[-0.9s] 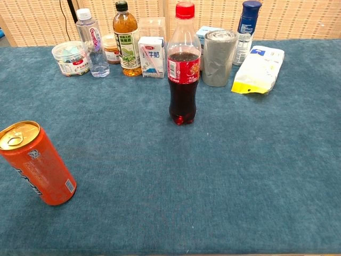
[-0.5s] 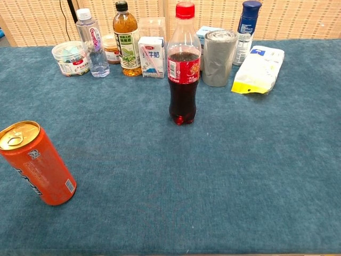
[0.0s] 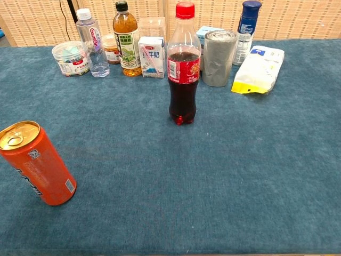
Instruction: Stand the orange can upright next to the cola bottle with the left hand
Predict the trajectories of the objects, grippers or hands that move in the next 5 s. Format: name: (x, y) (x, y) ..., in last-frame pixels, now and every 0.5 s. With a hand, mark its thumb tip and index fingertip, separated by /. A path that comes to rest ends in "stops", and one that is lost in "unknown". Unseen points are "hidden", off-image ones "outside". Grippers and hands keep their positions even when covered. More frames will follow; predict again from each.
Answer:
orange soda can: (39, 163) (39, 163) (39, 161) (38, 148) (40, 95) (80, 58) (119, 64) (139, 80) (144, 86) (141, 90) (127, 85)
left robot hand: outside (9, 186)/(38, 96) (35, 182)/(55, 108) (48, 168)/(60, 126) (55, 113)/(62, 79) (94, 72)/(97, 44) (131, 76)/(129, 48) (151, 91)/(146, 62) (156, 98)/(150, 69) (153, 101)/(155, 68) (127, 74)/(125, 27)

